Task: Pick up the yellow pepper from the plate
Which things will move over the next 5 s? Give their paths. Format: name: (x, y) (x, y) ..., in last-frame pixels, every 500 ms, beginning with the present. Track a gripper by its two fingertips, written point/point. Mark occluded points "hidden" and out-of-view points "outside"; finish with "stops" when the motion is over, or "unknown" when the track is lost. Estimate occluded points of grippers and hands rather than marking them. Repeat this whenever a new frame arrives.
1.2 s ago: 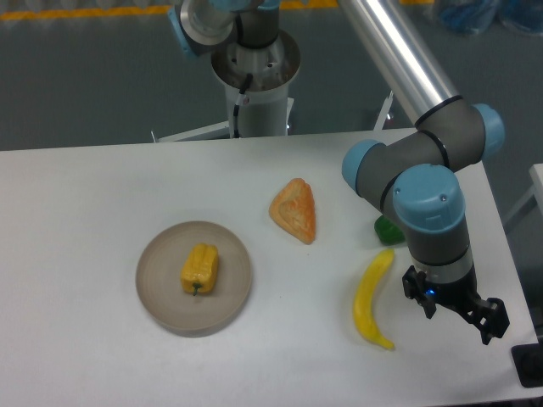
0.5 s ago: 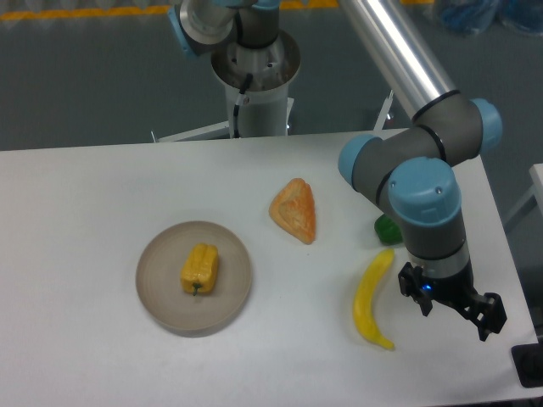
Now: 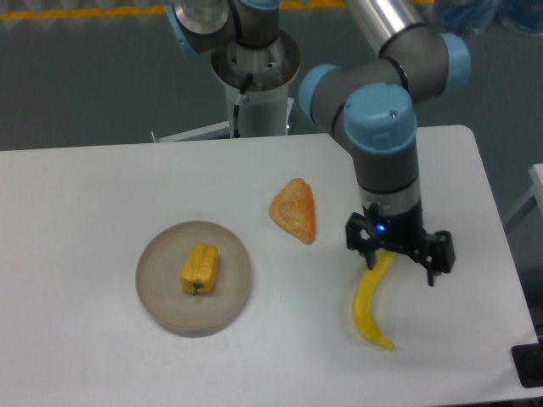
yellow bell pepper: (199, 269) (199, 269) (199, 269) (199, 269) (199, 269) (199, 269) (201, 270) (203, 271) (222, 270) (273, 265) (317, 261)
gripper: (433, 277)/(378, 262) (346, 248)/(292, 239) (268, 252)/(219, 242) (239, 259)/(193, 249) (223, 266)/(179, 255) (218, 267)/(176, 256) (213, 268)/(186, 261) (208, 268)/(189, 263) (235, 267)/(217, 262) (330, 257)/(311, 251) (333, 260)/(314, 254)

